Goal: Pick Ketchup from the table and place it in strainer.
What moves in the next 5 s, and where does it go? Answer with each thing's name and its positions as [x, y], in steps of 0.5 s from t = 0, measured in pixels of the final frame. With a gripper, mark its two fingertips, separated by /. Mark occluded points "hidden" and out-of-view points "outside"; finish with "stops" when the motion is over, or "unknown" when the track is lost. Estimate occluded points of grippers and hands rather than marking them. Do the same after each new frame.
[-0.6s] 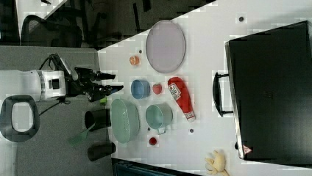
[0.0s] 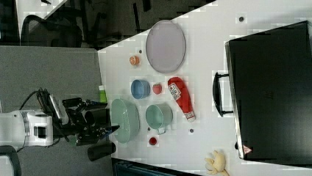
red plush ketchup bottle: [181, 97] [181, 97] [181, 97] [181, 97] [181, 97] [181, 97] [177, 96] [162, 96] [137, 98] [118, 102] [107, 108]
black two-finger gripper: [107, 104]/[119, 126] [126, 100]/[136, 115] [144, 95]/[152, 103] [162, 91]/[169, 91] [171, 93]/[177, 94] [180, 96]/[186, 97] [181, 98]/[187, 98] [167, 97]/[173, 98] [142, 100]/[148, 100] [123, 104]/[128, 104] [112, 110]/[116, 110]

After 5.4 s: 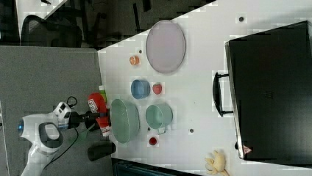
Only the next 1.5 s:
red plush ketchup bottle: [99, 112] [109, 114] [119, 115] [121, 116]
black two-finger gripper: [104, 114]/[108, 115] [111, 116]/[115, 117] [115, 117]/[119, 117] [105, 116]/[110, 118]

